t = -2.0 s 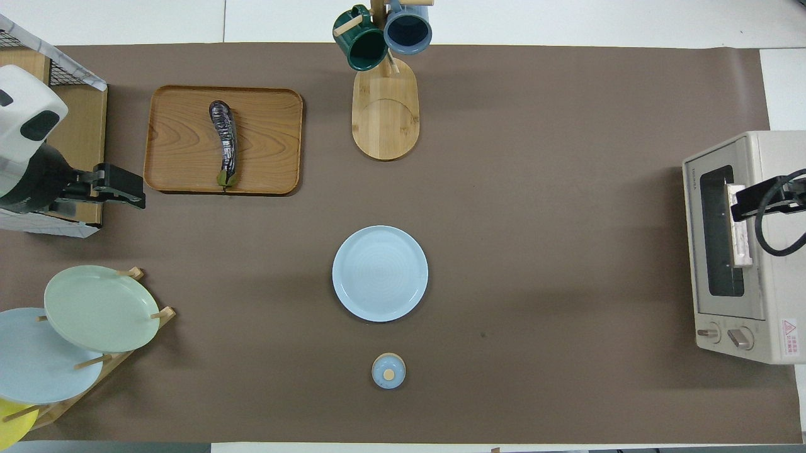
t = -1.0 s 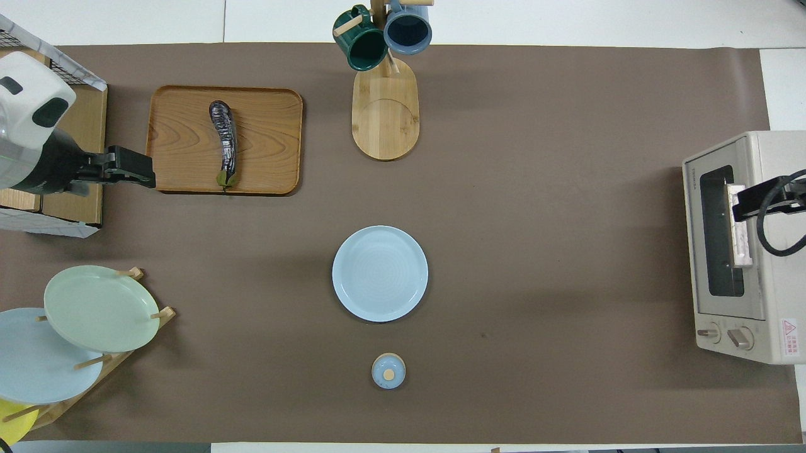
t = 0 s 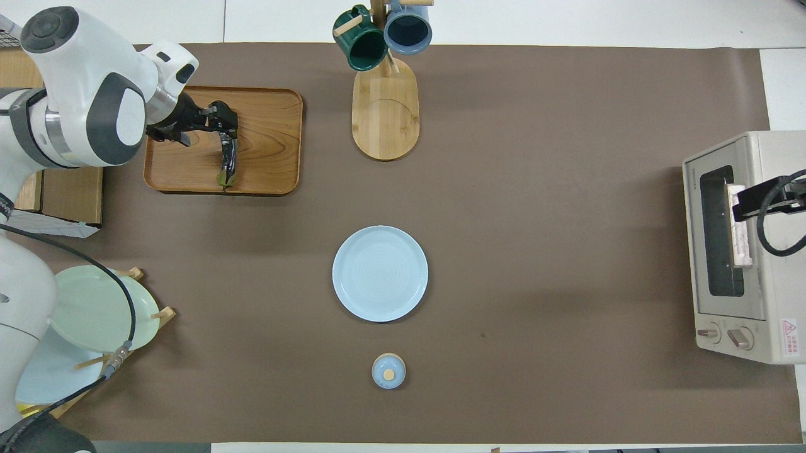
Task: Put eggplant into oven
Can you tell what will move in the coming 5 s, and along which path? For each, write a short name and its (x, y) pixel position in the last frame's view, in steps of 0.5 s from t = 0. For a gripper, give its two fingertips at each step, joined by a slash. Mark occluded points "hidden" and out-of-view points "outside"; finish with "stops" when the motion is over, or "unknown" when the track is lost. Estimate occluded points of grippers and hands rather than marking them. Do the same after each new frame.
dark purple eggplant: (225, 142) (225, 142) (226, 142) (224, 141) (254, 165) (334, 233) (373, 276) stops
toaster oven door with glass window: (724, 230) (724, 230) (724, 230) (724, 230) (724, 230) (724, 230) (724, 230) (724, 230) (722, 230) (698, 231) (674, 233)
robot's left gripper: (229, 131)/(186, 138) (250, 141)/(209, 147) (246, 144)/(216, 148) (233, 141)/(222, 143) (248, 157)/(234, 161) (354, 227)/(340, 229) (386, 275)/(373, 276) (393, 273)/(371, 275) (322, 203)/(271, 209) (181, 168)/(128, 174) (138, 191)/(75, 196)
robot's right gripper: outside/(740, 213) outside/(740, 213) outside/(740, 213) outside/(740, 213) (782, 220)/(746, 223) (737, 216)/(736, 216) (728, 222)/(728, 222) (737, 228)/(736, 228) (733, 228)/(733, 228) (687, 229)/(687, 229) (632, 230)/(632, 230)

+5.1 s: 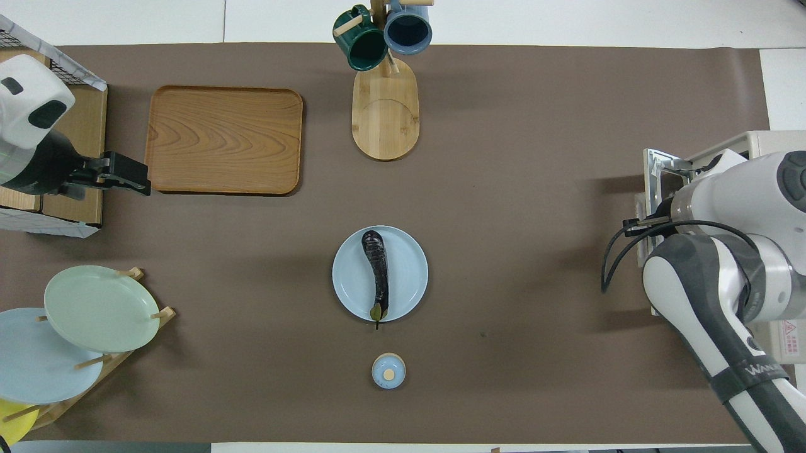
dark purple eggplant: (377, 274) (378, 274) (378, 274) (378, 274) (378, 274) (378, 274) (380, 273) (409, 260) (515, 216) hidden hidden
light blue plate: (380, 273) (380, 273) (380, 273) (380, 273) (380, 273) (380, 273) (382, 272) (412, 260) (516, 220) hidden hidden
toaster oven door with glass window: (671, 233) (660, 235) stops
robot's left gripper: (134, 196)/(70, 200) (130, 202)/(66, 207) (129, 196)/(65, 200) (125, 196)/(61, 200) (120, 196)/(56, 200) stops
robot's right gripper: (629, 229)/(628, 229) (610, 229)/(609, 229) (581, 225)/(581, 225) (455, 239)/(442, 239) (323, 274)/(311, 275) (333, 276)/(317, 280) (337, 283)/(331, 285) (351, 282)/(350, 282) (439, 228)/(438, 228) (584, 214)/(583, 214) (673, 212)/(672, 212)

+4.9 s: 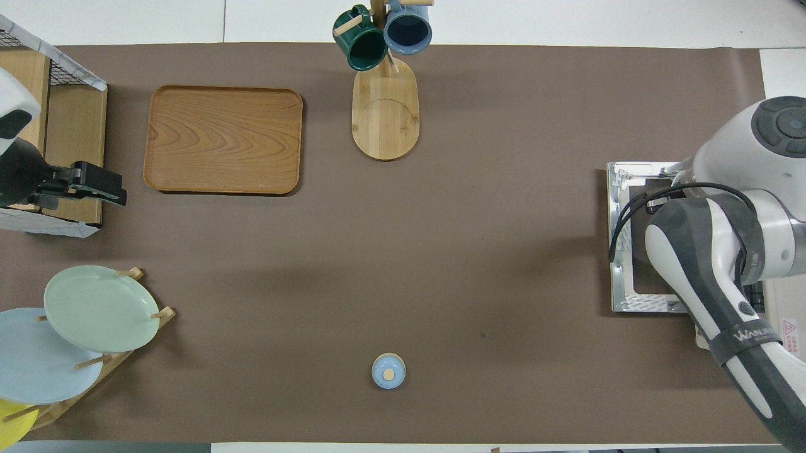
light blue plate: hidden hidden hidden hidden (723, 215) (723, 215) (723, 215) (723, 215) (727, 214) hidden (753, 215)
toaster oven door with glass window: (654, 237) (654, 237) (654, 237) (654, 237) (654, 237) (654, 237) (654, 237) (654, 237) (658, 235) (700, 230) (724, 230)
robot's right gripper: (668, 211)/(667, 211) (670, 220)/(669, 220) (670, 219)/(654, 222) (607, 206)/(607, 206) (581, 217)/(580, 217) (598, 215)/(598, 215) (598, 217)/(597, 217) (601, 216)/(600, 216) (629, 207)/(628, 208) (706, 199)/(705, 199) (752, 208)/(751, 208)

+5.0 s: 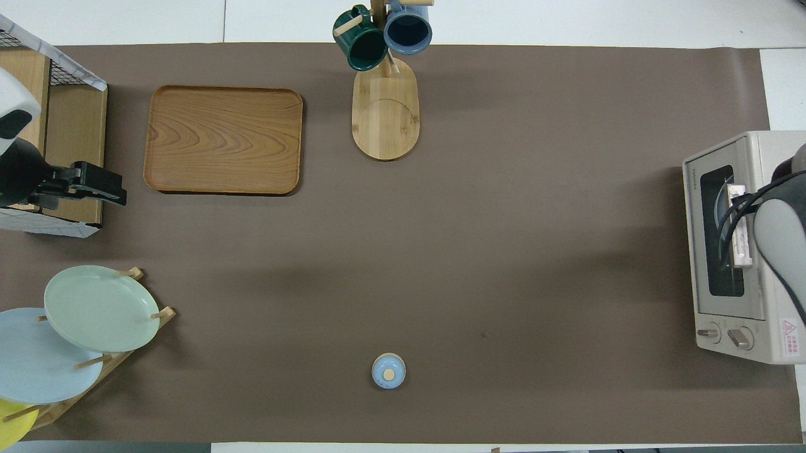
robot's right gripper: (751, 208)/(750, 208) (790, 202)/(788, 203) (789, 200)/(743, 207) (799, 202)/(733, 211) (798, 209)/(731, 217) (797, 210)/(731, 218) (798, 210)/(731, 217) stops

